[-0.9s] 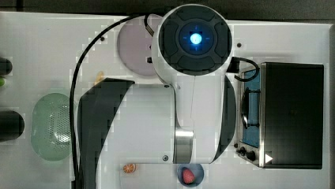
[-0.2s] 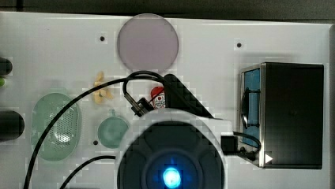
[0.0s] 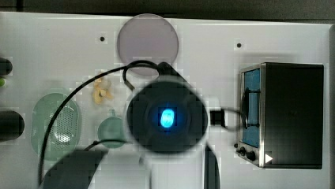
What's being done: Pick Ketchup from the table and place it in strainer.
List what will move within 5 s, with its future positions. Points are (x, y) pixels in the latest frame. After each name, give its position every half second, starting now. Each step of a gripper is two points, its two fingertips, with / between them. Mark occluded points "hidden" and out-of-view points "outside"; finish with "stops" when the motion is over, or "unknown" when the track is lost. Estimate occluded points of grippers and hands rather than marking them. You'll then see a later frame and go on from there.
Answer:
red ketchup bottle: hidden hidden (160, 107) hidden hidden hidden hidden hidden (111, 111) (62, 127) (47, 124)
gripper: (175, 130)/(148, 103) (179, 109)/(153, 100) (182, 99)/(156, 100) (173, 100)/(150, 103) (172, 109)/(152, 113) (171, 106)/(156, 108) (175, 112)/(158, 115) (169, 97)/(147, 99) (116, 106)/(94, 107) (70, 128)/(48, 129) (52, 127)/(31, 127)

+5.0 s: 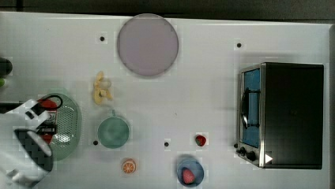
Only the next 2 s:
red ketchup bottle: (46, 124) (60, 123) (64, 120) (63, 120) (61, 120)
gripper: (51, 128)/(30, 127) (63, 130)/(38, 127) (62, 124)/(35, 121) (91, 111)/(63, 100) (163, 108)/(140, 81)

